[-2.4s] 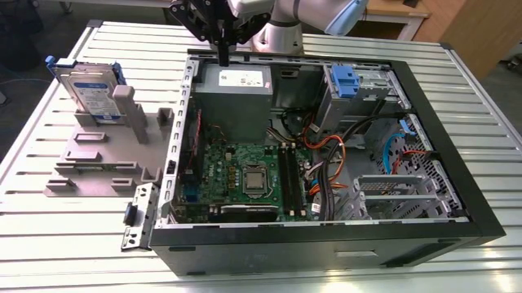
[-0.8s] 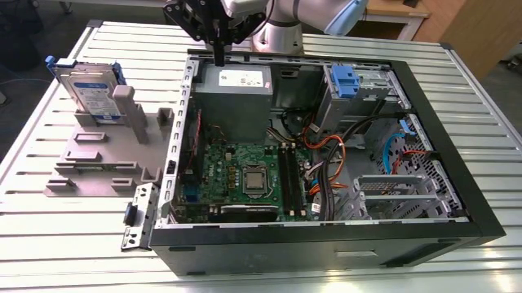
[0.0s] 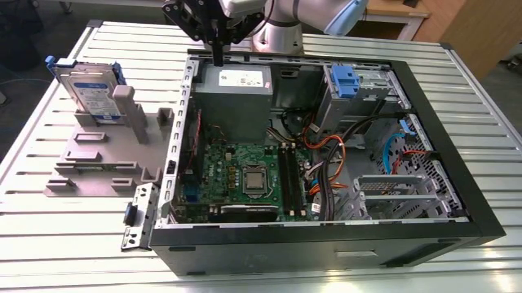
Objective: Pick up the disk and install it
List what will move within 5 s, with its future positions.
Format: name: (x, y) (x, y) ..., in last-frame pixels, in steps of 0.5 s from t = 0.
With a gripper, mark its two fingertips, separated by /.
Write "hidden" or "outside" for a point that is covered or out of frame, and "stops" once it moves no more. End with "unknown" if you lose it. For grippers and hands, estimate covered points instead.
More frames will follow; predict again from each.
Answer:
gripper: (221, 64)/(221, 64) (221, 64)/(220, 64) (220, 64)/(220, 63) (219, 63)/(219, 63) (218, 63)/(218, 63) (217, 63)/(217, 63) (216, 63)/(215, 63) (214, 63)/(213, 63) (211, 63)/(211, 63) stops

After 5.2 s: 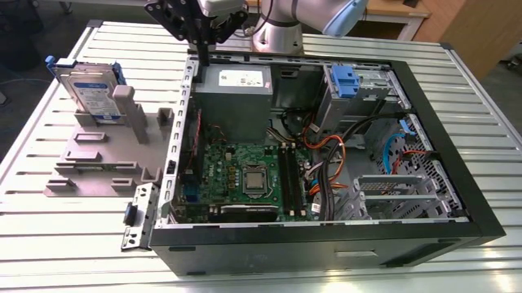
gripper: (208, 63)/(207, 63) (206, 63)/(206, 63) (205, 63)/(204, 63) (203, 63)/(203, 63) (202, 63)/(201, 63) (200, 63)/(199, 63) (198, 63)/(198, 63) (197, 63)/(197, 63) stops

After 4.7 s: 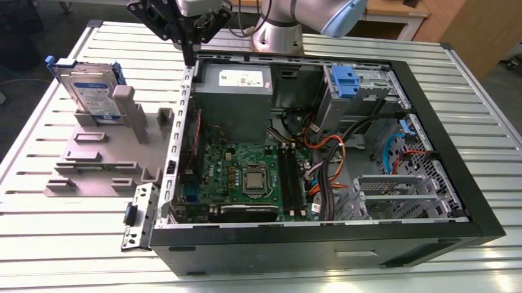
gripper: (194, 63)/(193, 63) (193, 63)/(192, 63) (192, 63)/(191, 63) (191, 63)/(191, 63) (190, 63)/(190, 63) (189, 63)/(188, 63) (188, 63)/(188, 63) (187, 63)/(187, 63) (185, 63)/(185, 63) (182, 63)/(182, 63) (178, 63)/(178, 63)

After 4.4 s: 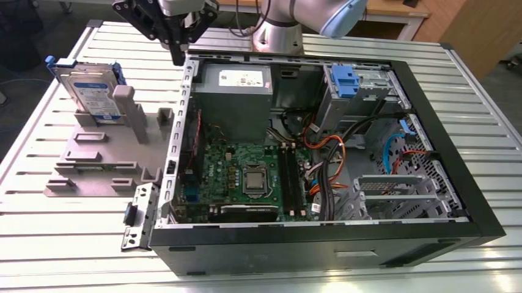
gripper: (183, 63)/(182, 63) (179, 63)/(179, 63) (175, 62)/(174, 62) (171, 62)/(171, 62) (167, 62)/(167, 62) (164, 62)/(164, 62) (161, 62)/(160, 62) (157, 61)/(156, 61) (153, 61)/(153, 61) stops

